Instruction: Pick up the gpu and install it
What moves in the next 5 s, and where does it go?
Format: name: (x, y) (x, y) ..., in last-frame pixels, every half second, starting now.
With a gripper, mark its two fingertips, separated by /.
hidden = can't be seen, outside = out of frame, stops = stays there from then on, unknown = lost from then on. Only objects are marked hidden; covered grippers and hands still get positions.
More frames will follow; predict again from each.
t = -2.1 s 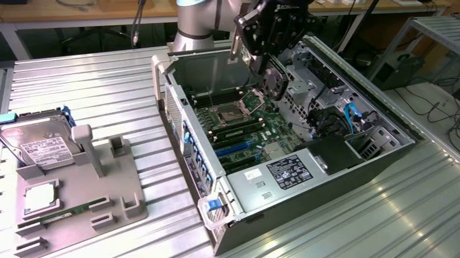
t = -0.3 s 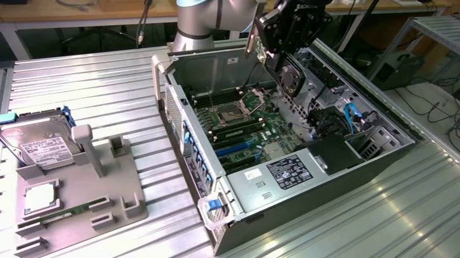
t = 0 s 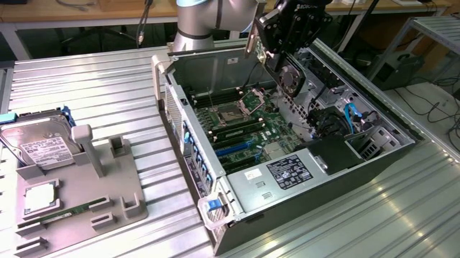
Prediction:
green graphics card with black fan: (278, 64) (277, 64) (276, 63) (275, 62) (273, 62) (272, 61) (271, 61) (270, 61) stops

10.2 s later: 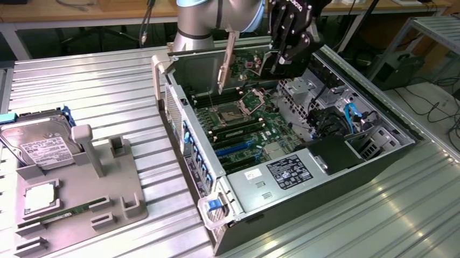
green graphics card with black fan: (264, 64) (264, 65) (264, 66) (264, 67) (264, 68) (264, 69) (263, 70) (262, 72) (261, 74) (259, 76) (258, 79)
gripper: (272, 66)/(276, 72) (272, 66)/(276, 72) (271, 67)/(277, 73) (271, 67)/(277, 73) (271, 67)/(277, 73) (270, 67)/(277, 73) (270, 68)/(277, 73) (270, 70)/(276, 76) (268, 72)/(274, 78) (265, 75)/(271, 80) (264, 78)/(270, 84)

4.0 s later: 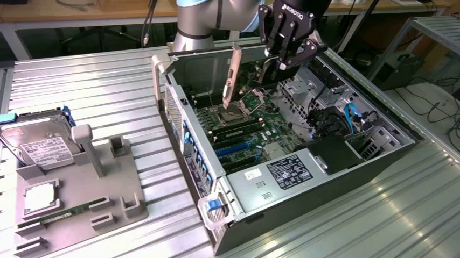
green graphics card with black fan: (261, 74) (259, 76) (258, 79) (256, 82) (255, 83) (254, 83) (254, 84) (254, 85) (251, 91) (248, 95) (246, 100)
gripper: (268, 72)/(274, 78) (265, 75)/(271, 80) (264, 78)/(270, 84) (263, 81)/(268, 87) (262, 85)/(266, 91) (262, 86)/(266, 91) (260, 85)/(264, 90) (261, 86)/(265, 92) (260, 90)/(264, 96) (254, 96)/(258, 101) (252, 99)/(256, 105)

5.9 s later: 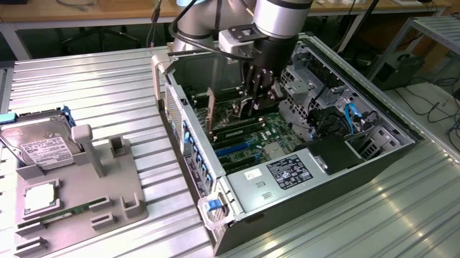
green graphics card with black fan: (243, 110) (243, 115) (242, 119) (241, 123) (240, 126) (239, 127) (238, 128) (237, 129) stops
gripper: (249, 109)/(253, 115) (250, 115)/(254, 121) (249, 119)/(252, 125) (246, 121)/(250, 127) (246, 124)/(250, 130) (244, 124)/(248, 130) (245, 126)/(248, 132) (244, 127)/(247, 133) (244, 128)/(247, 134) stops

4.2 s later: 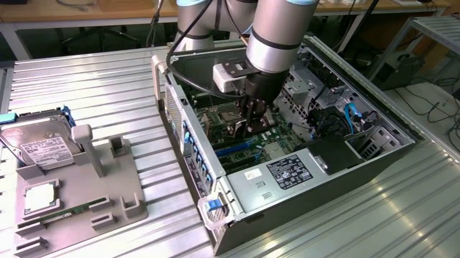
green graphics card with black fan: (236, 130) (236, 131) (235, 132) (234, 133) (233, 134) (232, 135) (231, 136) (231, 137) (231, 138) stops
gripper: (244, 129)/(247, 135) (243, 130)/(246, 136) (242, 131)/(245, 138) (241, 132)/(244, 138) (239, 133)/(243, 140) (239, 134)/(242, 140) (238, 135)/(242, 141) stops

